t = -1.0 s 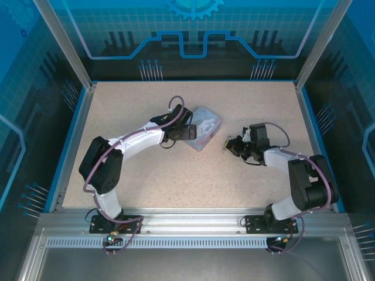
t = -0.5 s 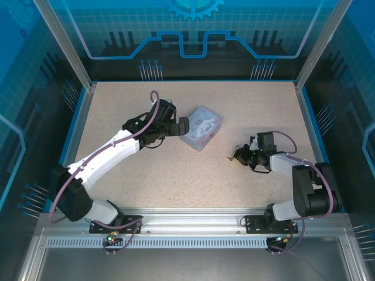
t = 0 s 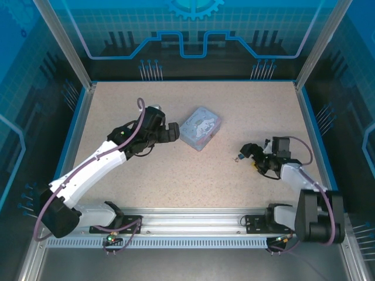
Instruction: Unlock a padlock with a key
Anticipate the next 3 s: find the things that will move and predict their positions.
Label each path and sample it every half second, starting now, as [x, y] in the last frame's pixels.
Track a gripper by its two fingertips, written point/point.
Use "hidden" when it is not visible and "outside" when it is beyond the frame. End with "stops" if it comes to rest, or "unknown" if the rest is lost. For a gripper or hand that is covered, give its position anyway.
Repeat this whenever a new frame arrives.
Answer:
robot's left gripper: [148, 129]/[171, 128] [127, 126]/[151, 124] [110, 126]/[133, 125] [116, 131]/[137, 130] [117, 132]/[138, 131] [120, 129]/[140, 129] [121, 129]/[140, 129]
robot's right gripper: [244, 150]/[254, 163] [259, 136]/[273, 150] [264, 132]/[285, 142] [260, 130]/[281, 136] [252, 133]/[273, 135] [248, 129]/[269, 129] [248, 129]/[269, 129]

